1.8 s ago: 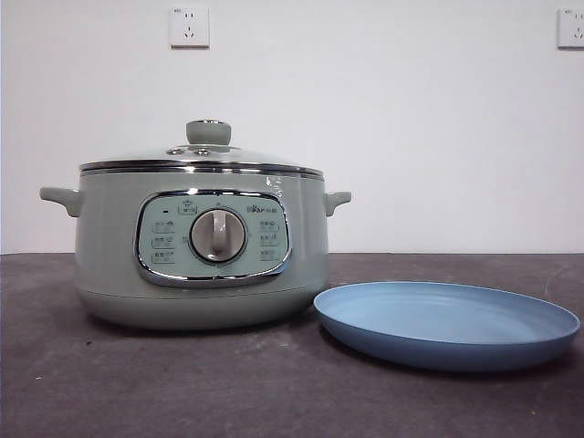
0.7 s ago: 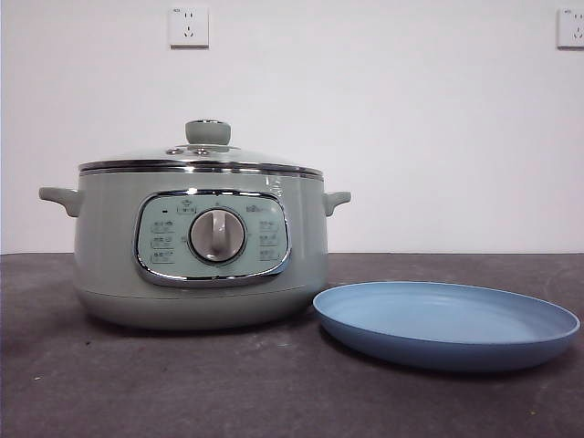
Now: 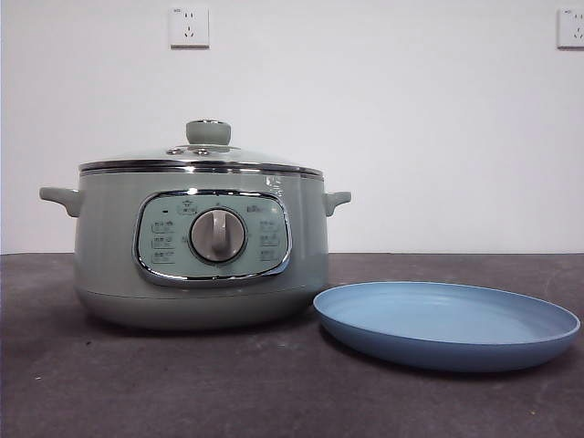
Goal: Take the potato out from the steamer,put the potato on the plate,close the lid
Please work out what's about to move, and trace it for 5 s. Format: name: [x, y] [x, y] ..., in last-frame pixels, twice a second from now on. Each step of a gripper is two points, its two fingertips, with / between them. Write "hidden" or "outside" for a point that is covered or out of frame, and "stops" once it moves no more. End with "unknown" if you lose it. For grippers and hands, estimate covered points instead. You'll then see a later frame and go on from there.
glass lid with knob: [202, 155] [202, 155] [202, 155] [202, 155] [202, 155] [202, 155] [202, 155] [202, 155] [166, 97] [92, 11] hidden
left gripper: outside outside outside outside [104, 58]/[154, 16] [176, 100]/[228, 77] [193, 141]/[242, 129] [195, 144]/[230, 137] [198, 143]/[228, 138] outside outside
right gripper: outside outside outside outside outside outside outside outside outside [319, 0]/[375, 45] [190, 61]/[268, 106]

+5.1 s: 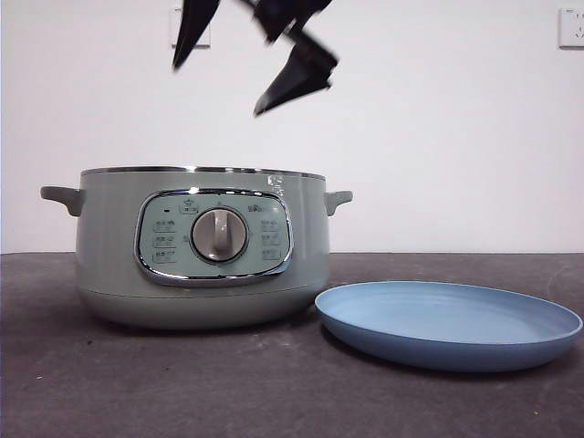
glass lid with knob: hidden hidden hidden hidden hidden hidden hidden hidden hidden [99, 7] [153, 51]
orange-brown potato: hidden hidden hidden hidden [345, 35] [406, 96] [432, 224] [444, 297] [445, 304] stops
right gripper: [175, 69]/[255, 114] [177, 181]/[251, 186] [178, 216]/[242, 217] [190, 200]/[239, 202] [275, 82]/[332, 84] [376, 96]/[444, 87] [400, 220]/[472, 216] [412, 292]/[485, 287] [413, 298]/[487, 295] [398, 238]/[483, 249] [421, 105]/[507, 136]

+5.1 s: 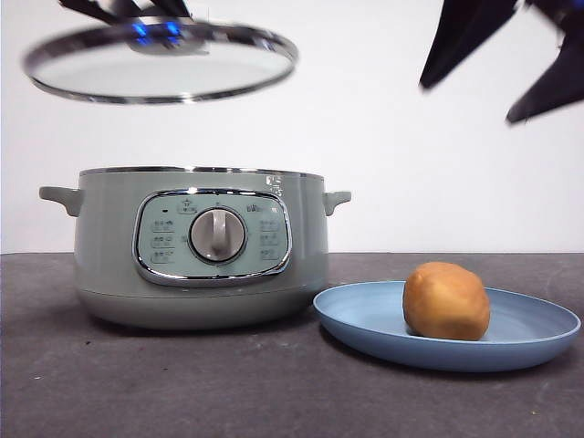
glass lid with knob: [161, 58] [188, 120] [202, 148] [204, 152] stops
left gripper: [139, 30]/[188, 20] [177, 101]/[215, 94] [196, 134]/[228, 128] [198, 141]/[231, 134] [184, 113]/[227, 101] [162, 71]/[221, 50] outside outside outside outside outside
right gripper: [424, 88]/[510, 121] [474, 24]/[538, 69] [493, 0]/[548, 47] [493, 0]/[547, 47] [493, 0]/[548, 47] [503, 19]/[558, 67] [530, 57]/[576, 105] [549, 75]/[582, 123] stops

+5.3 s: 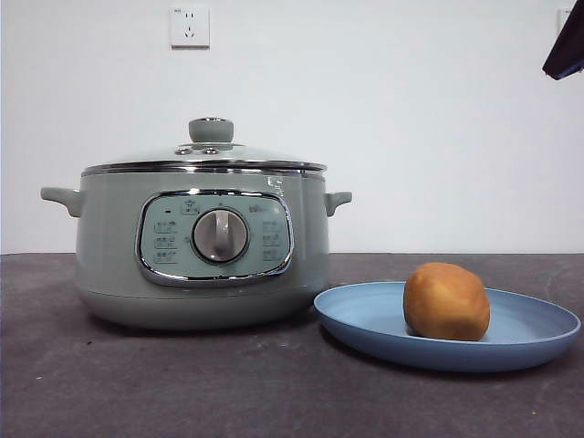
right gripper: [549, 75]/[582, 123] [549, 75]/[582, 123] [549, 75]/[582, 123] [549, 75]/[582, 123] [570, 13]/[582, 60] outside outside outside outside outside outside

